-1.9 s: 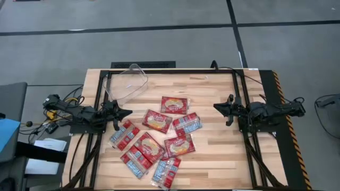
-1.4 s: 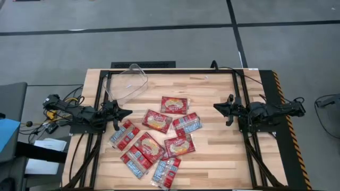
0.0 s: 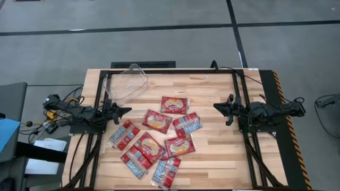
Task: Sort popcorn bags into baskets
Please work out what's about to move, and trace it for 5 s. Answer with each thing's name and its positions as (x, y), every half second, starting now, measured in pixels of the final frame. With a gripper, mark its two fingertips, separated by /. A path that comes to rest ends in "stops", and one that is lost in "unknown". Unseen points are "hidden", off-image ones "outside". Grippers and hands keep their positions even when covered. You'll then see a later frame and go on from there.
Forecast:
red popcorn bag: (157, 121) (157, 121) (157, 121) (157, 121) (158, 121) (160, 121) (161, 120) (165, 119) (165, 119) (168, 117) (152, 94)
robot's left gripper: (131, 108)/(131, 108) (129, 104)/(130, 104) (124, 96)/(120, 99) (139, 110)/(142, 114) (143, 121)/(149, 125) (143, 119)/(150, 121) (151, 121)/(157, 123) (155, 122)/(161, 123) (157, 121)/(162, 123) (161, 122)/(161, 122) (154, 97)/(154, 97)
robot's right gripper: (214, 106)/(214, 104) (216, 103)/(216, 102) (222, 97)/(221, 94) (211, 96)/(214, 88) (190, 109)/(193, 103) (181, 114)/(183, 108) (179, 119)/(180, 113) (176, 124)/(177, 120) (173, 123)/(174, 120) (174, 118)/(175, 115) (191, 89)/(192, 86)

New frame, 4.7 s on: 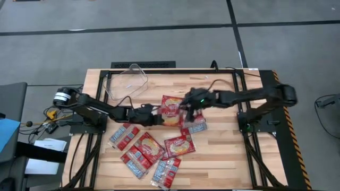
red popcorn bag: (169, 116) (141, 79) (121, 83) (124, 89) (124, 91) stops
robot's left gripper: (164, 119)/(165, 119) (135, 85)/(135, 85) (121, 89)/(121, 89) (124, 92)/(125, 92) (123, 91)/(127, 90) (120, 87)/(127, 84) (121, 90)/(127, 88) (137, 90)/(142, 89) (155, 107)/(161, 108) (158, 110)/(165, 110) (160, 107)/(167, 107)
robot's right gripper: (178, 108)/(179, 104) (194, 86)/(196, 83) (189, 92)/(191, 89) (188, 92)/(190, 89) (188, 92)/(190, 88) (188, 93)/(191, 88) (189, 94)/(192, 89) (187, 99)/(190, 94) (188, 105)/(190, 101) (185, 109)/(186, 106) (184, 114)/(184, 110)

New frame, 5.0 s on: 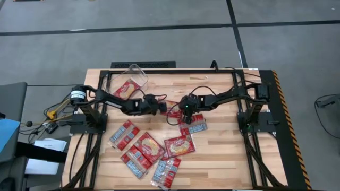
red popcorn bag: (172, 109) (171, 109) (171, 106) (142, 85) (130, 80) (128, 86) (127, 89) stops
robot's left gripper: (160, 107)/(167, 107) (163, 109)/(166, 109) (166, 104)/(166, 104) (136, 80)/(136, 80) (119, 86)/(119, 86) (122, 88)/(122, 88) (124, 87)/(129, 85) (118, 85)/(123, 82) (150, 97)/(154, 95) (159, 113)/(164, 112) (163, 118)/(168, 118)
robot's right gripper: (184, 114)/(184, 110) (183, 113)/(183, 110) (190, 107)/(191, 104) (198, 92)/(200, 88) (196, 94)/(197, 91) (195, 95)/(197, 91) (194, 95)/(196, 92) (194, 97)/(196, 92) (202, 115)/(204, 112) (204, 125)/(205, 122) (197, 125)/(198, 122)

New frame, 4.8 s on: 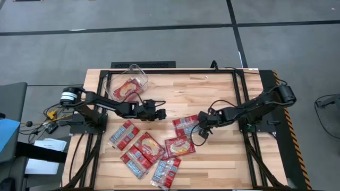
red and blue popcorn bag: (187, 126) (184, 123) (179, 123) (177, 123) (176, 124) (174, 123) (172, 120) (173, 119) (166, 112) (145, 93) (131, 83)
robot's left gripper: (161, 116)/(167, 115) (165, 120)/(171, 119) (166, 120)/(172, 119) (166, 120)/(171, 120) (166, 121)/(171, 121) (165, 121)/(171, 121) (166, 122)/(170, 122) (168, 122)/(168, 122) (167, 114)/(167, 114) (139, 90)/(139, 90) (120, 80)/(120, 80)
robot's right gripper: (199, 126)/(200, 124) (196, 123)/(197, 121) (191, 120)/(192, 118) (185, 116)/(186, 114) (185, 127)/(186, 126) (179, 126)/(179, 126) (177, 119)/(178, 118) (177, 118)/(177, 118) (191, 99)/(191, 98) (193, 98)/(193, 98) (191, 101)/(192, 100)

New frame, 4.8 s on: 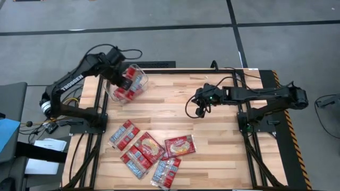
red popcorn bag: (180, 146) (180, 146) (180, 146) (180, 146) (180, 146) (180, 146) (176, 135) (174, 129) (174, 124) (174, 122) (174, 117)
robot's left gripper: (125, 84)/(125, 84) (118, 83)/(118, 83) (124, 86)/(125, 87) (124, 80)/(129, 83) (145, 105)/(148, 108) (150, 118)/(153, 122) (150, 119)/(154, 123) (151, 119)/(157, 121) (161, 125)/(167, 126) (166, 124)/(168, 124) (167, 119)/(167, 119)
robot's right gripper: (192, 101)/(192, 100) (191, 101)/(192, 101) (192, 101)/(192, 101) (191, 107)/(192, 105) (190, 131)/(190, 130) (184, 148)/(184, 148) (177, 137)/(178, 136) (177, 131)/(177, 130) (175, 126)/(175, 125) (175, 124)/(175, 124) (182, 119)/(182, 118)

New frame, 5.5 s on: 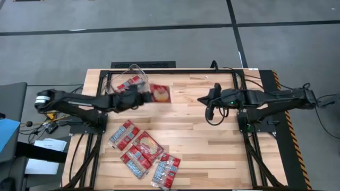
red popcorn bag: (157, 93) (130, 80) (129, 84) (129, 89) stops
red and blue popcorn bag: (166, 171) (166, 171) (166, 171) (166, 171) (166, 171) (166, 171) (165, 170) (167, 155) (170, 134) stops
red popcorn bag: (148, 147) (148, 147) (148, 147) (148, 147) (148, 147) (148, 147) (148, 147) (147, 142) (145, 137) stops
robot's left gripper: (153, 93)/(153, 93) (125, 80)/(125, 80) (122, 87)/(122, 87) (119, 90)/(122, 87) (120, 85)/(125, 82) (142, 115)/(145, 117) (148, 130)/(152, 134) (149, 131)/(153, 135) (151, 118)/(155, 121) (152, 112)/(157, 115) (160, 116)/(164, 119)
robot's right gripper: (198, 99)/(198, 99) (195, 102)/(196, 101) (194, 103)/(194, 103) (194, 104)/(195, 103) (193, 110)/(193, 108) (183, 140)/(183, 138) (175, 168)/(174, 167) (175, 148)/(175, 147) (174, 123)/(174, 122) (171, 142)/(171, 141) (181, 141)/(181, 140)

